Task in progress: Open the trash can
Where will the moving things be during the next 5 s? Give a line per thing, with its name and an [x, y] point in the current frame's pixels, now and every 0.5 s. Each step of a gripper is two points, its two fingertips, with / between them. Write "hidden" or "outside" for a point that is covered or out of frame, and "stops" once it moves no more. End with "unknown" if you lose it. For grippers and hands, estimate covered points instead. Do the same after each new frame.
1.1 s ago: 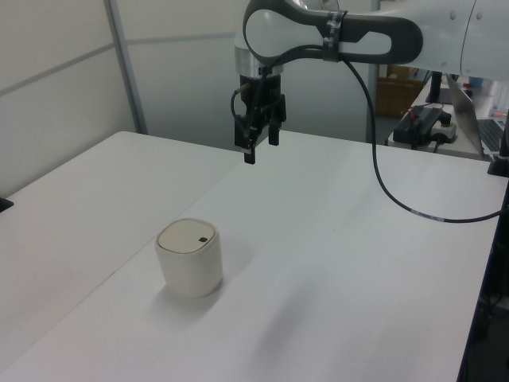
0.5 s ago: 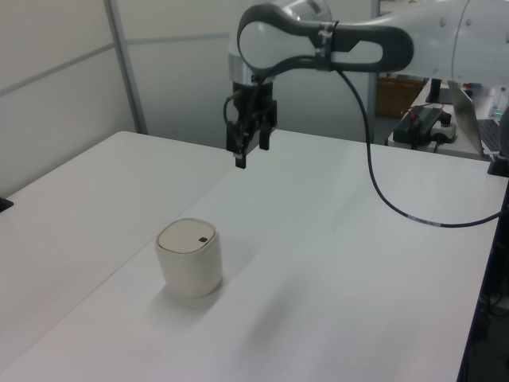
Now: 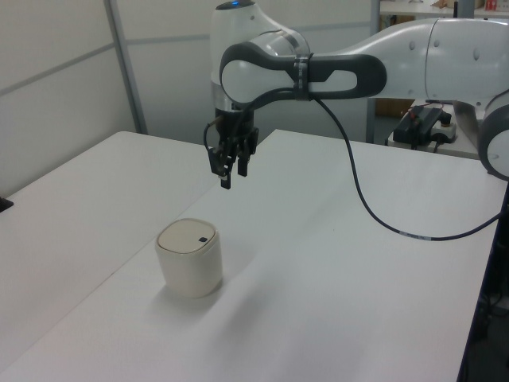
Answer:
cream trash can lid: [186, 236] [186, 236] [186, 236] [186, 236] [186, 237] [184, 233] [170, 219] [166, 213] stops
gripper: [243, 175]/[226, 187] [215, 207]/[212, 209] [201, 224]/[201, 224] [201, 228]/[201, 229] [201, 238]/[201, 238] [199, 234]/[199, 234] [217, 187]/[213, 189] [268, 148]/[251, 161] [278, 141]/[254, 160] [282, 139]/[258, 158] [283, 138]/[260, 157]

